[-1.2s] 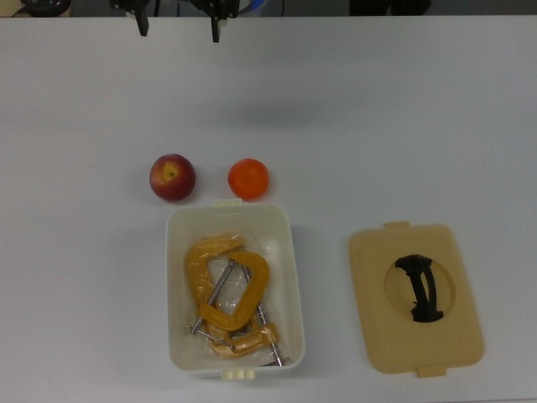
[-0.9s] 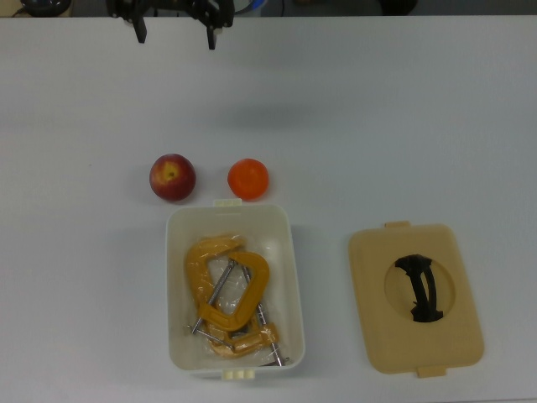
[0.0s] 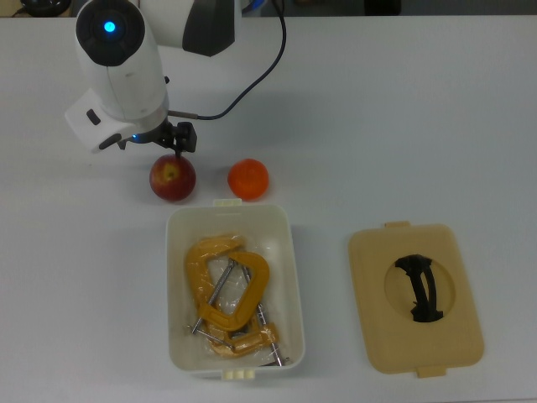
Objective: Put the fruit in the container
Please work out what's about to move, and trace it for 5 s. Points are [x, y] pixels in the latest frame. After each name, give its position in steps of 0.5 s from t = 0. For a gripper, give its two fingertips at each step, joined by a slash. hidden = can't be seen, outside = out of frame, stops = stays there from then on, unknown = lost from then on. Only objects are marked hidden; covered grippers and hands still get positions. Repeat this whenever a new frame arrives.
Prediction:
red apple: [173, 177] [173, 177] [176, 178] [163, 170] [187, 202] [205, 256] [203, 272] [203, 268] stops
orange: [248, 179] [248, 179] [248, 179] [248, 179] [248, 179] [248, 179] [248, 179] [249, 179] [247, 180] [240, 182] [231, 185]
gripper: [126, 145]/[177, 153] [145, 165]/[194, 171] [155, 172]/[200, 176] [127, 156]/[177, 163] [171, 193]/[231, 194] [176, 213]/[240, 215] [198, 151]/[255, 147] [230, 159]/[279, 152] [224, 180]/[270, 177] [220, 177]/[262, 177] [200, 179]/[251, 181]

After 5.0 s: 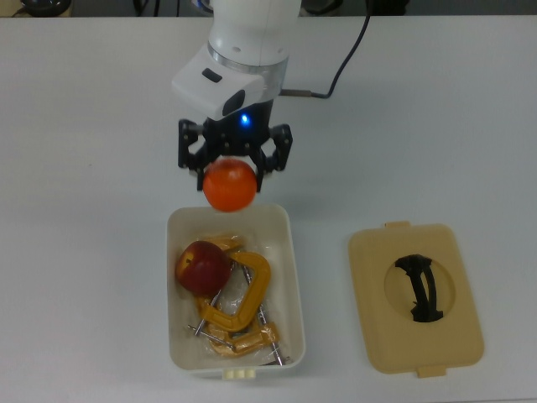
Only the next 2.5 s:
orange: [230, 185] [256, 266] [256, 331] [245, 348] stops
gripper: [202, 186]/[253, 188] [230, 271]/[282, 271] [201, 243]/[261, 252] [195, 118]/[256, 125] [185, 56]/[248, 65] [182, 40]/[246, 49]

